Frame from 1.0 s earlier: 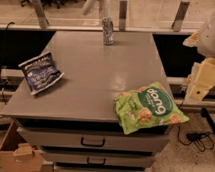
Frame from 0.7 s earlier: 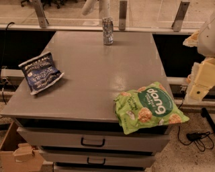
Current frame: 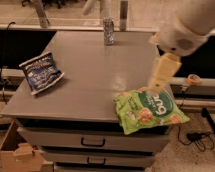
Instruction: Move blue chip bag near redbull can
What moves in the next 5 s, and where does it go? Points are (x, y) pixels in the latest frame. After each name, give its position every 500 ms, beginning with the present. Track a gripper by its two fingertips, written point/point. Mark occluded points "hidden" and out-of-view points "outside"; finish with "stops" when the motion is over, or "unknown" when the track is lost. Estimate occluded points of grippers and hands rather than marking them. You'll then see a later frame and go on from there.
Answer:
blue chip bag: (41, 73) (41, 73) (41, 73) (41, 73) (41, 73) (40, 73) (40, 73) (39, 73) (41, 70) (47, 57) (53, 45)
robot gripper: (152, 95)/(150, 88) (119, 90)/(118, 84) (87, 85)/(86, 79) (60, 83)/(60, 75) (47, 84)/(48, 74) (38, 84)/(40, 73) (39, 82)/(41, 74) (40, 79)/(41, 75) (43, 72)/(44, 70) (49, 59)/(50, 57) (55, 46)/(56, 44)

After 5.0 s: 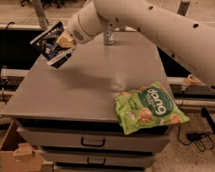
blue chip bag: (53, 45) (80, 39) (96, 35) (110, 33) (135, 29) (140, 29) (137, 32) (130, 36) (124, 41) (119, 42) (118, 42)
silver redbull can: (108, 31) (108, 31) hidden hidden (108, 31) (108, 31) (108, 31) (108, 31) (108, 31) (104, 31) (103, 31)
robot gripper: (55, 46)/(56, 44) (81, 39)/(81, 37) (96, 36)/(97, 34) (110, 34)/(111, 32) (136, 31)/(136, 29) (140, 31)/(140, 29) (137, 34)/(137, 32) (130, 39)/(131, 36) (124, 43)/(124, 41) (119, 44)/(119, 42) (116, 46)/(116, 41)

